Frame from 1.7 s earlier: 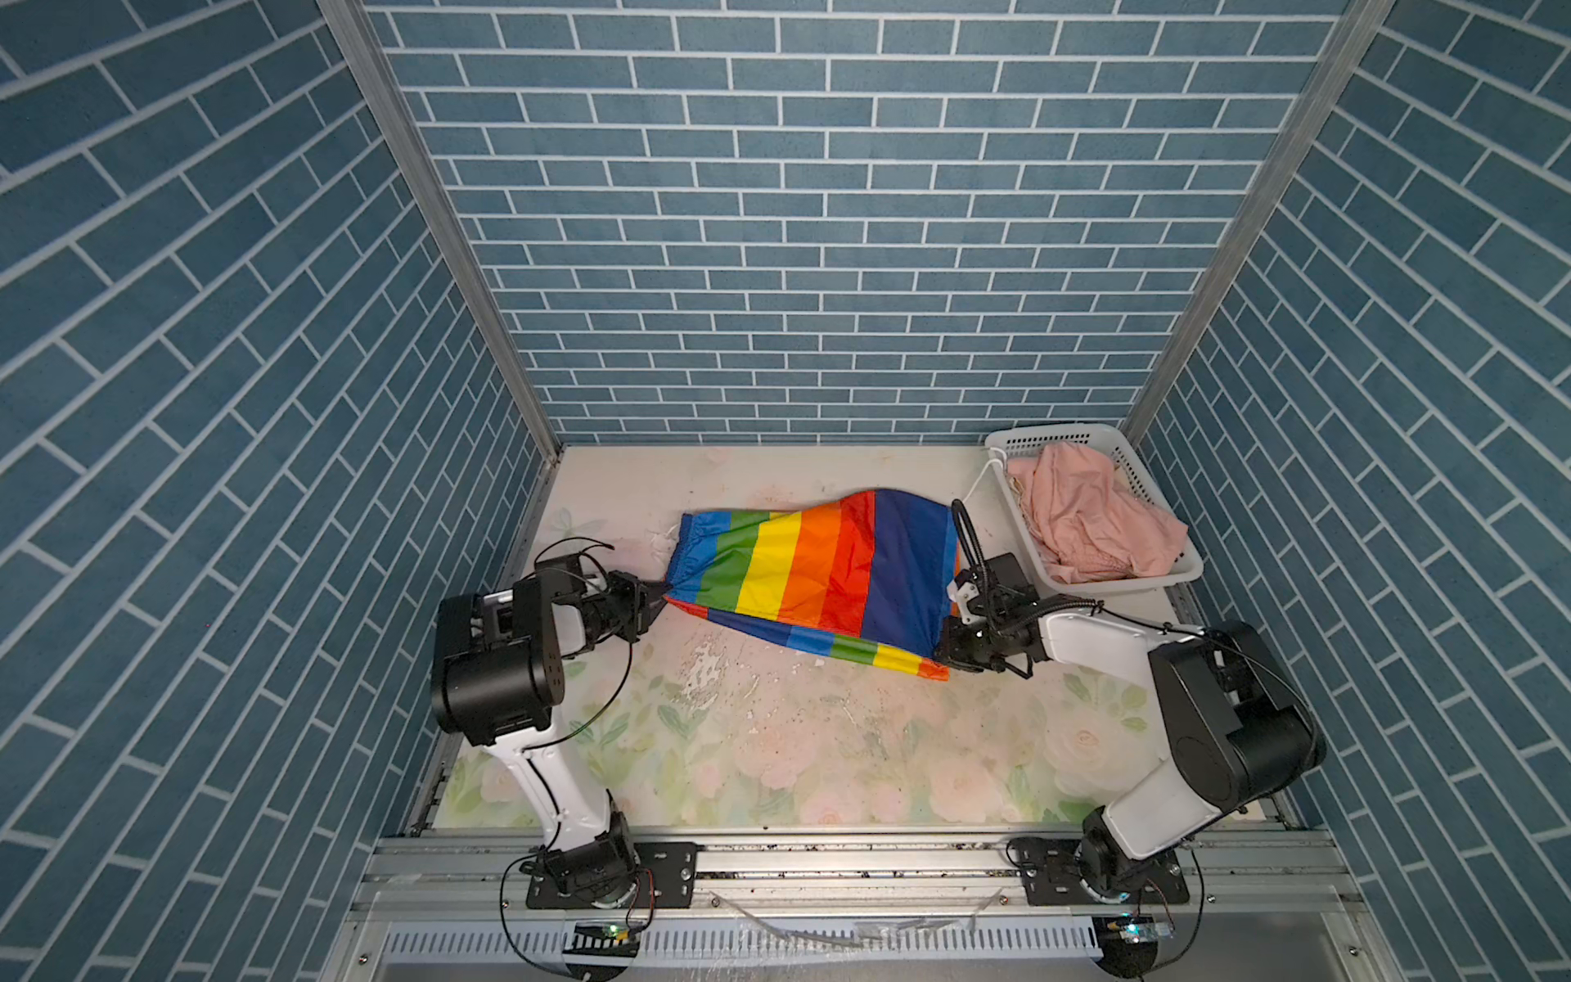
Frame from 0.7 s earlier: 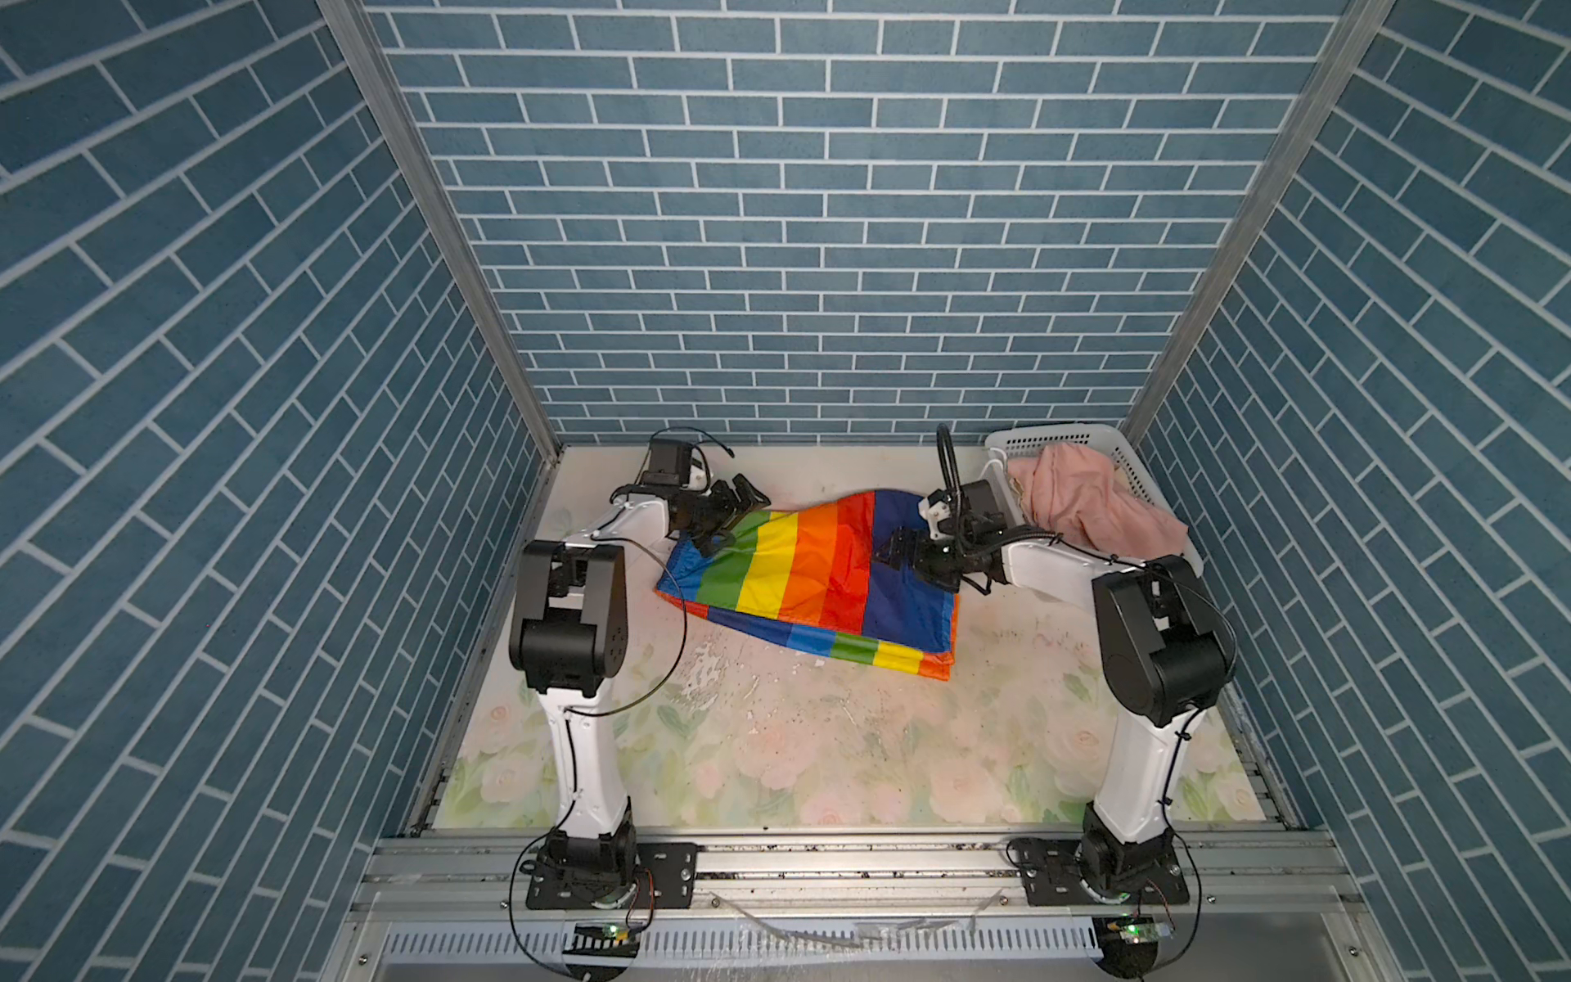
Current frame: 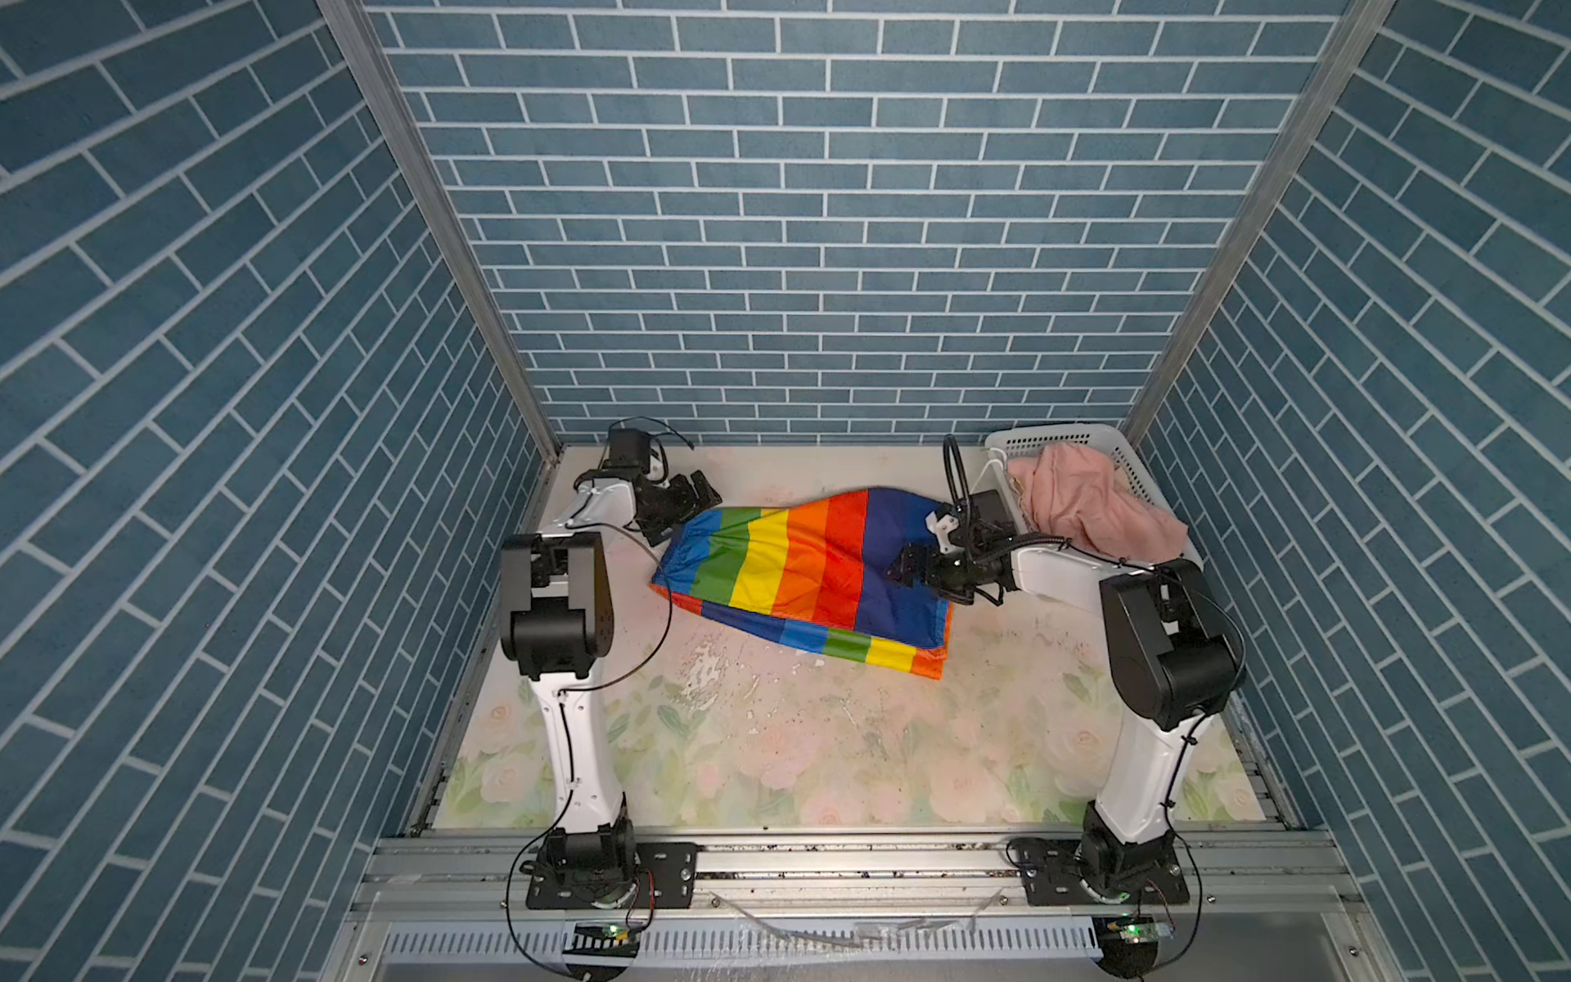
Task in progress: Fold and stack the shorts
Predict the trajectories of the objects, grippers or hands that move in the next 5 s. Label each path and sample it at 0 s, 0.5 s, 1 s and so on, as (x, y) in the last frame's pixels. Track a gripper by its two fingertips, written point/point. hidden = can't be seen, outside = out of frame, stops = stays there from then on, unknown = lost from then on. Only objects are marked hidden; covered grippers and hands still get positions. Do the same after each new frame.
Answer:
rainbow striped shorts: (817, 574) (817, 574) (817, 574) (822, 574) (799, 574) (768, 572) (754, 570) (771, 574) (777, 573) (782, 568) (783, 560)
robot's left gripper: (680, 527)/(719, 498) (638, 541)/(688, 527) (655, 566)/(703, 555) (684, 562)/(700, 561) (679, 564)/(684, 564) (637, 542)/(642, 542) (630, 533)/(636, 533) (657, 549)/(662, 548) (667, 553)/(672, 551) (667, 529)/(672, 527) (672, 521)/(676, 518)
robot's right gripper: (886, 574)/(927, 588) (911, 580)/(956, 591) (936, 606)/(982, 622) (932, 605)/(976, 622) (918, 571)/(961, 590) (864, 557)/(904, 567) (835, 537)/(881, 548) (720, 475)/(754, 496) (721, 481)/(749, 505) (735, 476)/(768, 498) (718, 602)/(758, 613)

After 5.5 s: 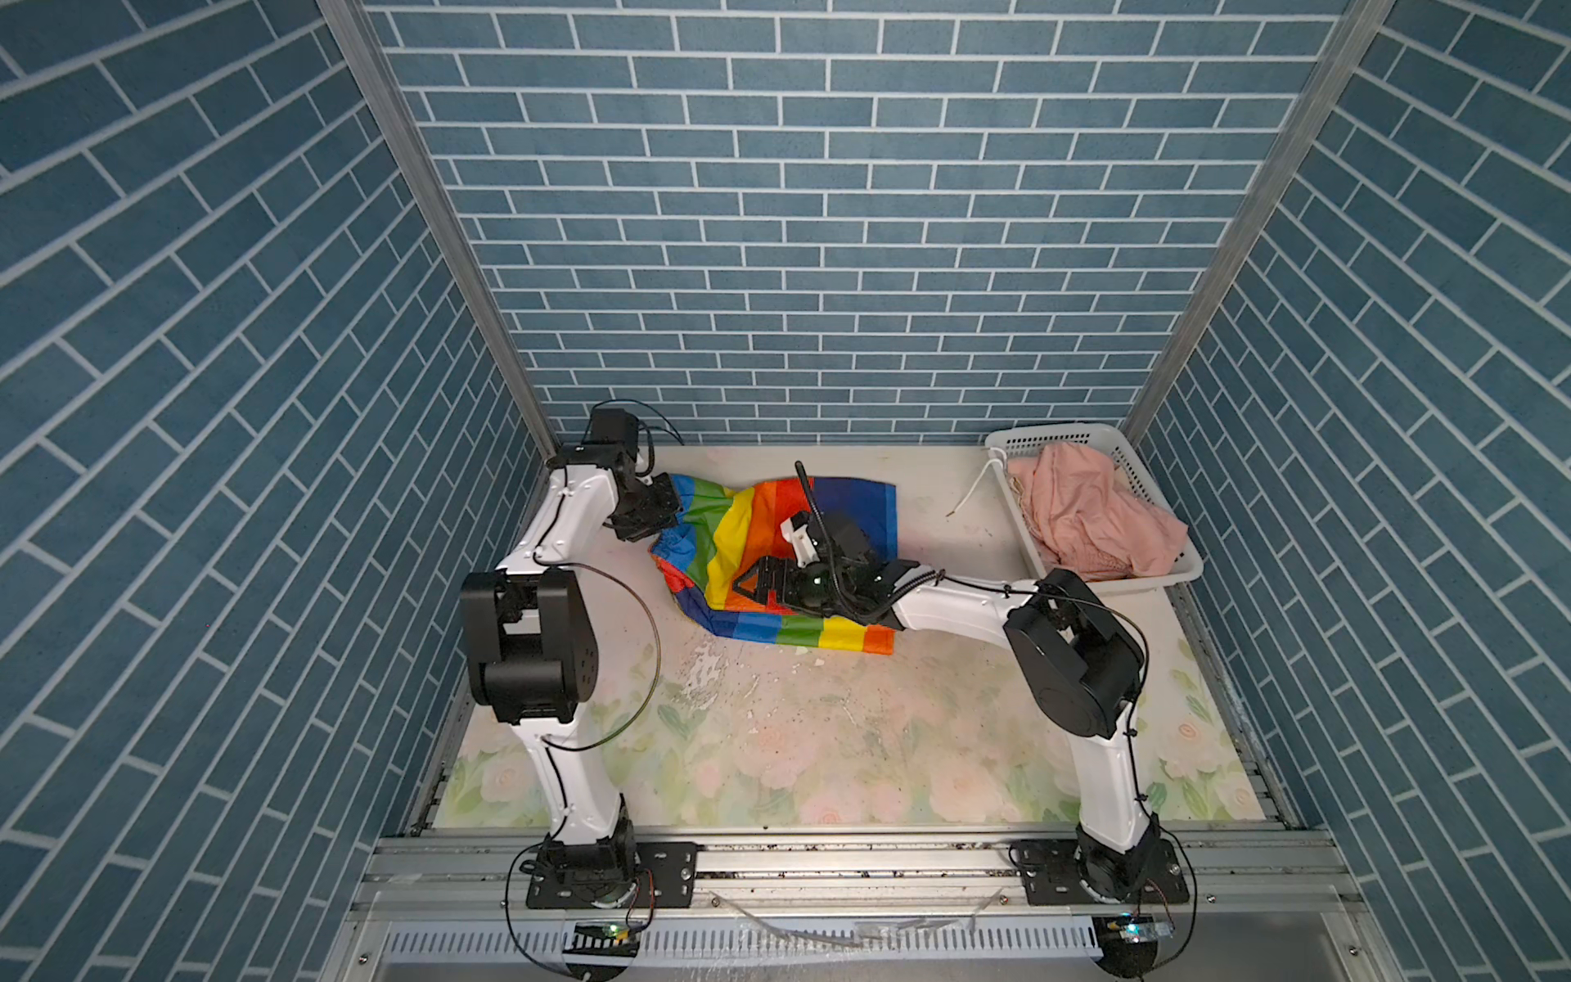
rainbow striped shorts: (783, 560) (786, 561) (790, 561) (793, 562) (809, 566) (820, 569) (822, 570) (824, 568) (825, 567) (831, 569) (848, 572)
robot's left gripper: (672, 524)/(676, 522) (670, 522)/(675, 520) (670, 525)/(675, 523) (696, 510)/(701, 508) (754, 505)/(759, 505) (826, 535)/(831, 534) (831, 543)/(880, 525) (779, 525)/(809, 491) (776, 590)/(791, 547) (769, 601)/(789, 560) (774, 560)/(807, 527)
robot's right gripper: (732, 588)/(772, 599) (719, 618)/(760, 626) (778, 576)/(821, 589) (875, 586)/(919, 589) (871, 584)/(895, 585) (864, 580)/(886, 582) (859, 585)/(896, 589) (851, 539)/(905, 539) (808, 575)/(861, 561) (871, 602)/(925, 588) (876, 527)/(931, 527)

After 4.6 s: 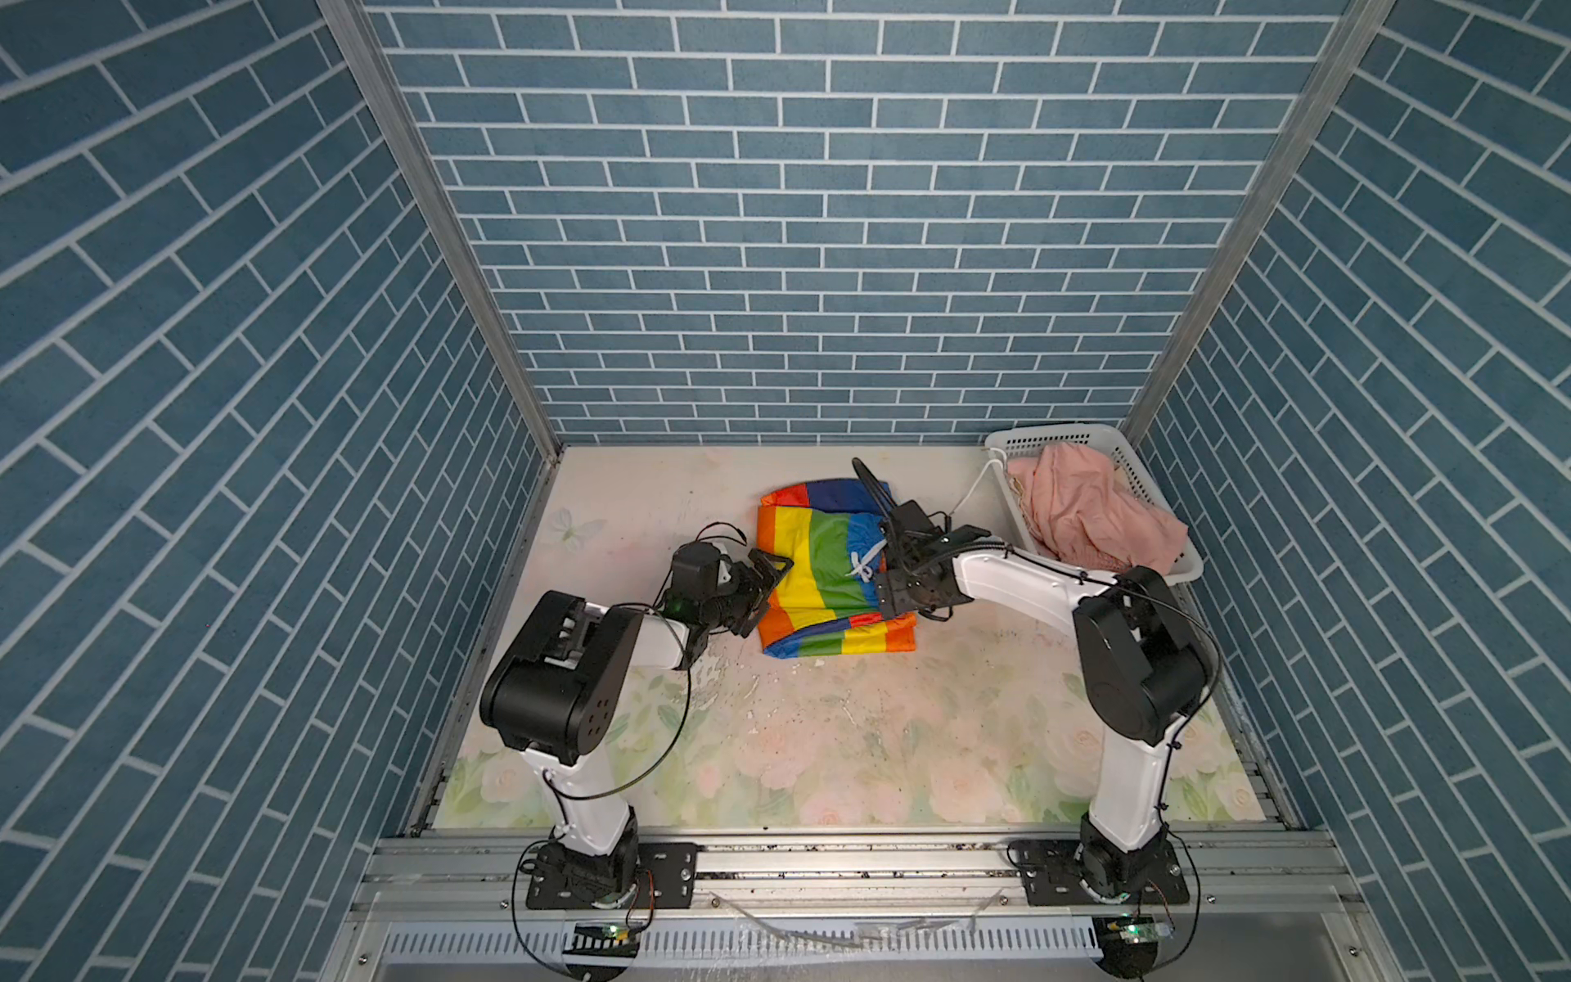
rainbow striped shorts: (832, 570) (852, 572) (852, 572) (853, 572) (855, 572) (855, 571) (850, 568) (715, 537) (637, 526) (613, 524) (599, 523)
robot's left gripper: (767, 604)/(790, 564) (786, 537)/(818, 505) (805, 604)/(836, 569) (791, 575)/(839, 557) (768, 563)/(819, 552) (776, 586)/(822, 572) (796, 574)/(797, 574) (659, 524)/(661, 525) (576, 514)/(577, 515) (557, 510)/(559, 511) (532, 509)/(564, 520)
robot's right gripper: (890, 600)/(945, 590) (859, 500)/(912, 506) (835, 506)/(873, 526) (867, 495)/(904, 513) (861, 577)/(900, 592) (874, 568)/(912, 584) (915, 548)/(953, 567) (875, 544)/(914, 557) (833, 545)/(871, 555) (817, 526)/(854, 531) (806, 524)/(843, 527)

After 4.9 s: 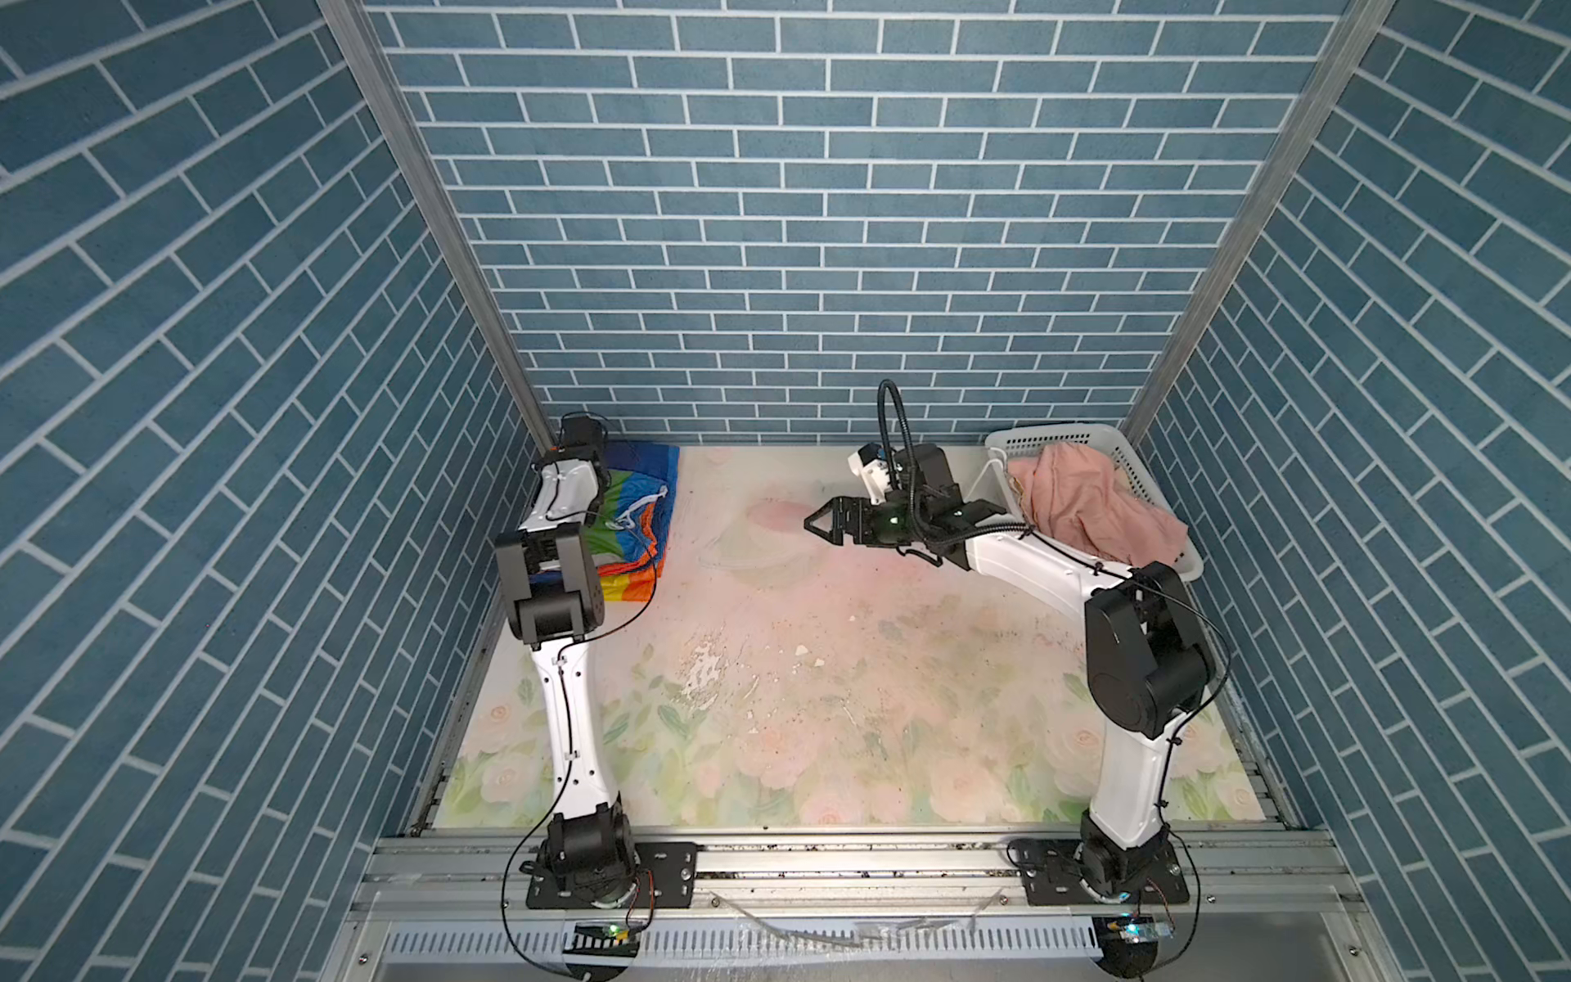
pink shorts: (1092, 513) (1092, 513) (1092, 513) (1088, 513) (1081, 512) (1025, 525) (937, 548) (849, 572) stops
robot's left gripper: (545, 515)/(553, 518) (529, 464)/(584, 481) (714, 384)/(776, 410) (904, 450)/(956, 490) (936, 463)/(976, 510) (893, 471)/(943, 506) (783, 430)/(851, 441) (738, 532)/(799, 529) (747, 570)/(800, 558) (742, 578)/(800, 578) (764, 580)/(814, 588)
robot's right gripper: (806, 523)/(843, 527) (817, 526)/(858, 528) (1043, 464)/(1103, 484) (1102, 527)/(1156, 559) (1100, 540)/(1102, 541) (1071, 444)/(1073, 444) (1011, 259)/(1012, 259) (907, 537)/(940, 550) (881, 556)/(928, 562) (877, 590)/(926, 595) (912, 626)/(963, 632)

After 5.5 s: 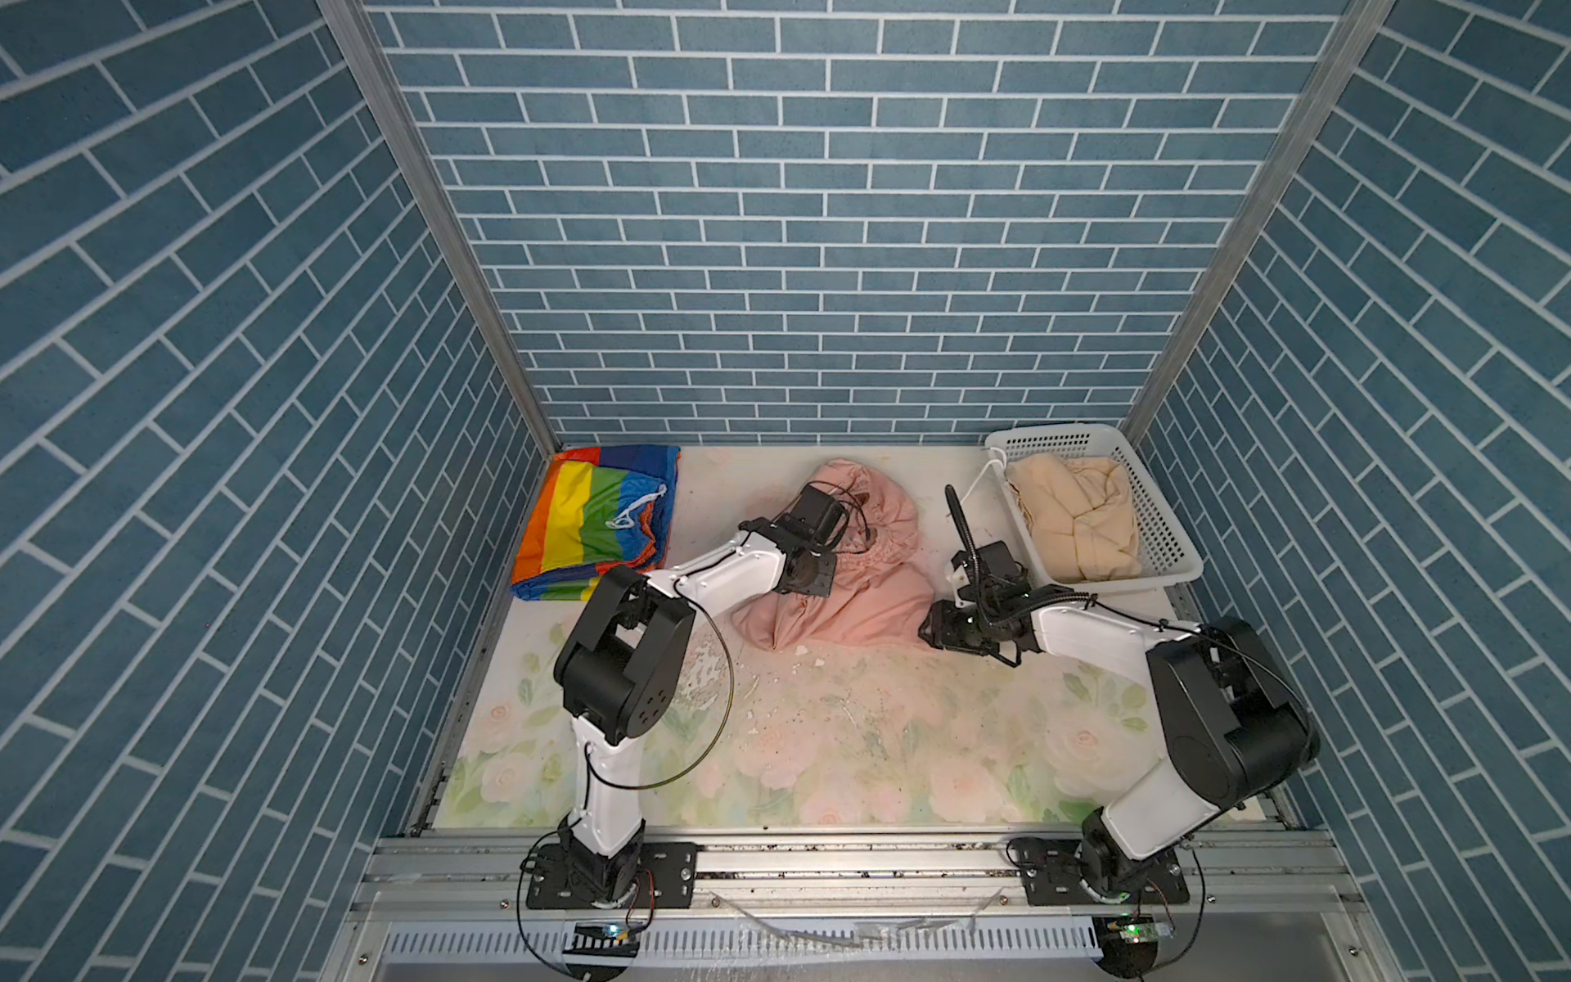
pink shorts: (847, 570) (827, 520) (824, 566) (822, 594) (822, 594) (832, 565) (837, 562) (837, 562) (837, 562) (835, 554) (840, 473)
robot's left gripper: (808, 576)/(809, 577) (731, 461)/(734, 461) (669, 490)/(671, 489) (673, 546)/(675, 544) (669, 544)/(671, 542) (673, 561)/(674, 559) (688, 592)/(689, 590) (696, 584)/(698, 582) (696, 577)/(697, 575) (696, 578)/(698, 576) (680, 431)/(681, 429)
robot's right gripper: (920, 632)/(944, 637) (975, 534)/(976, 534) (1021, 486)/(1034, 491) (923, 607)/(969, 611) (911, 669)/(957, 672) (937, 580)/(939, 580) (939, 592)/(978, 601) (947, 639)/(981, 663) (949, 614)/(967, 636) (962, 613)/(963, 614) (1052, 401)/(1053, 402)

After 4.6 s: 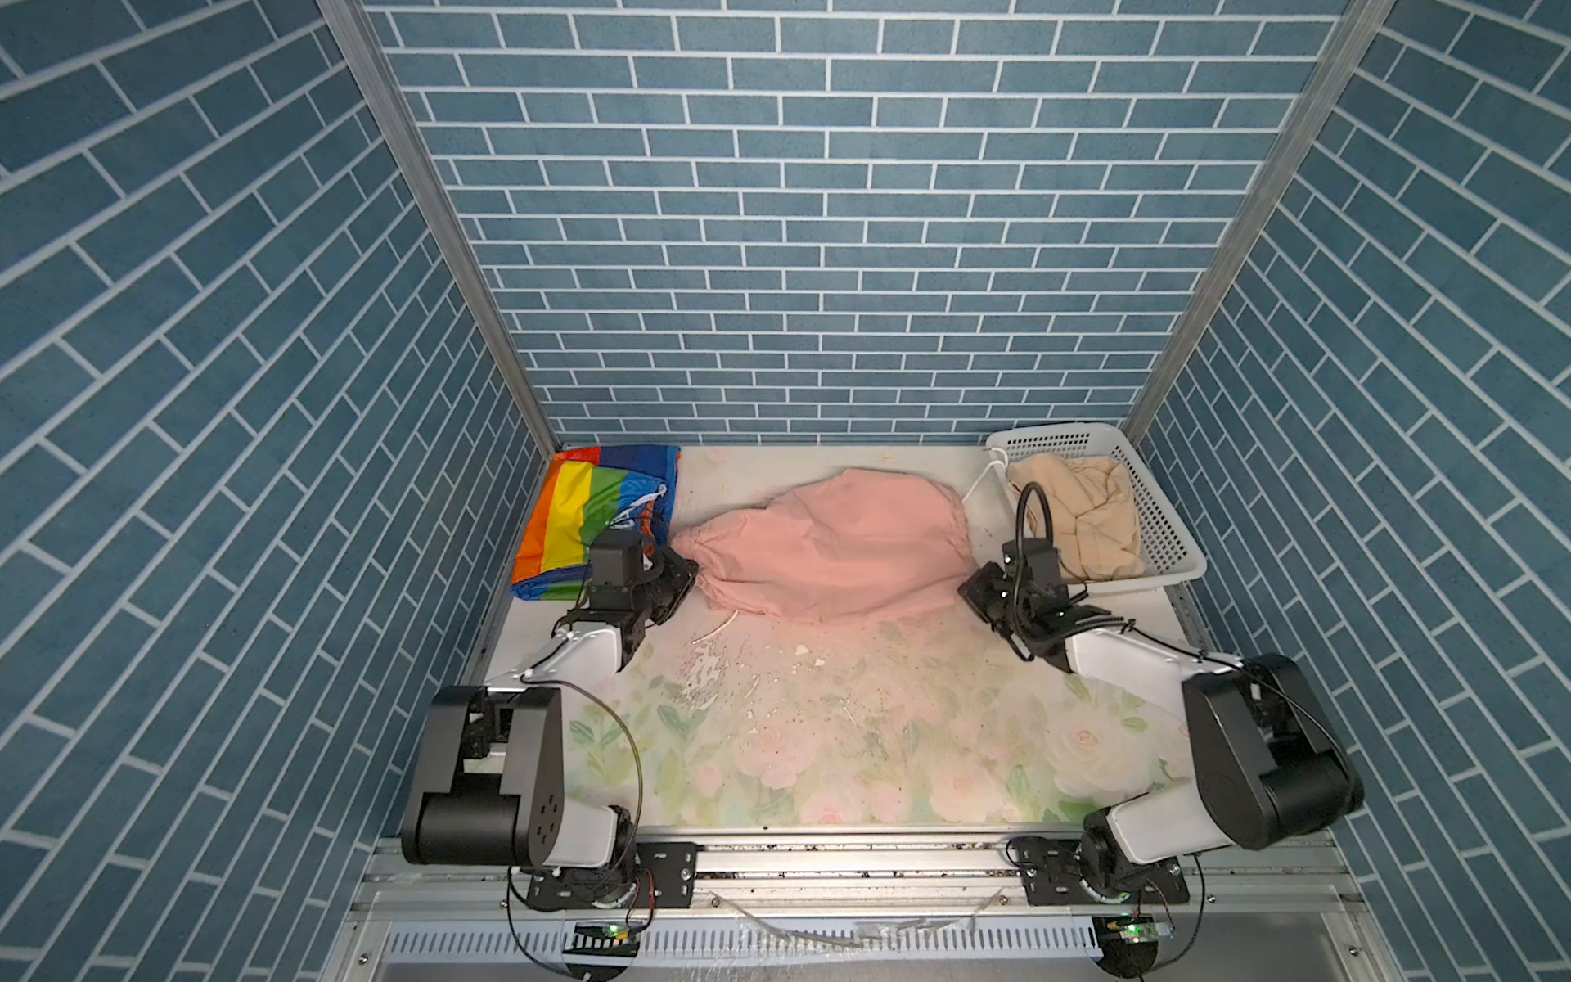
pink shorts: (835, 550) (842, 454) (861, 433) (852, 550) (847, 592) (825, 624) (830, 620) (829, 583) (827, 596) stops
robot's left gripper: (695, 566)/(696, 564) (670, 406)/(672, 403) (621, 299)/(624, 297) (714, 491)/(715, 489) (713, 480)/(715, 478) (682, 530)/(683, 528) (689, 603)/(690, 601) (684, 542)/(685, 540) (672, 586)/(674, 584) (663, 627)/(665, 624) (652, 629)/(663, 611)
robot's right gripper: (966, 585)/(967, 586) (1077, 380)/(1078, 381) (1211, 256)/(1213, 257) (993, 427)/(994, 427) (1000, 415)/(1001, 415) (938, 626)/(939, 626) (930, 646)/(931, 646) (958, 541)/(959, 541) (971, 657)/(972, 657) (963, 680)/(964, 680) (968, 640)/(969, 640)

